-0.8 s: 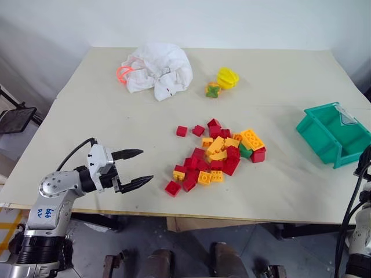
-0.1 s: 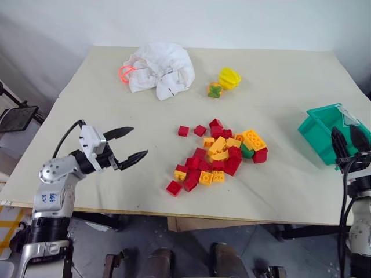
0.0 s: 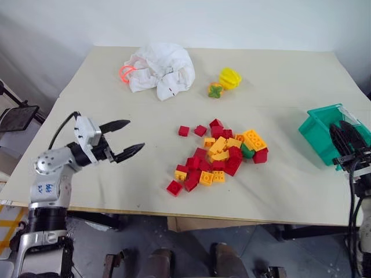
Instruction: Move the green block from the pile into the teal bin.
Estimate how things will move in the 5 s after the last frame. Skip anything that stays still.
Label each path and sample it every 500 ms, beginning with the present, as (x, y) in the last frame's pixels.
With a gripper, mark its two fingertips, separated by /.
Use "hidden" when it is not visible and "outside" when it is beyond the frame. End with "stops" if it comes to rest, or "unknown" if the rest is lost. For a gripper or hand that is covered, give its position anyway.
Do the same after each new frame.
green block: (246, 150) (246, 150) (246, 150) (248, 150) (250, 151) (250, 152) (250, 152) (250, 151) (280, 136) (328, 118) (333, 129)
large yellow block: (253, 140) (253, 140) (253, 140) (257, 134) (262, 132) stops
red block: (259, 155) (259, 155) (259, 155) (261, 154) (265, 154) stops
left gripper: (130, 121)/(145, 144) (131, 130)/(141, 154) (137, 136)/(145, 161) (152, 134)/(161, 159) (159, 135)/(168, 159) (154, 137)/(163, 161) (150, 134)/(160, 158) (153, 134)/(162, 158) (164, 129)/(174, 155) (177, 122)/(188, 147) (171, 125)/(182, 150)
right gripper: (331, 124)/(340, 120) (303, 154)/(308, 150) (261, 171)/(263, 168) (241, 147)/(243, 145) (254, 142)/(257, 139) (294, 164)/(302, 157) (284, 167)/(296, 151) (252, 158)/(263, 144) (272, 140)/(285, 131) (326, 117)/(340, 113) (333, 131)/(337, 123)

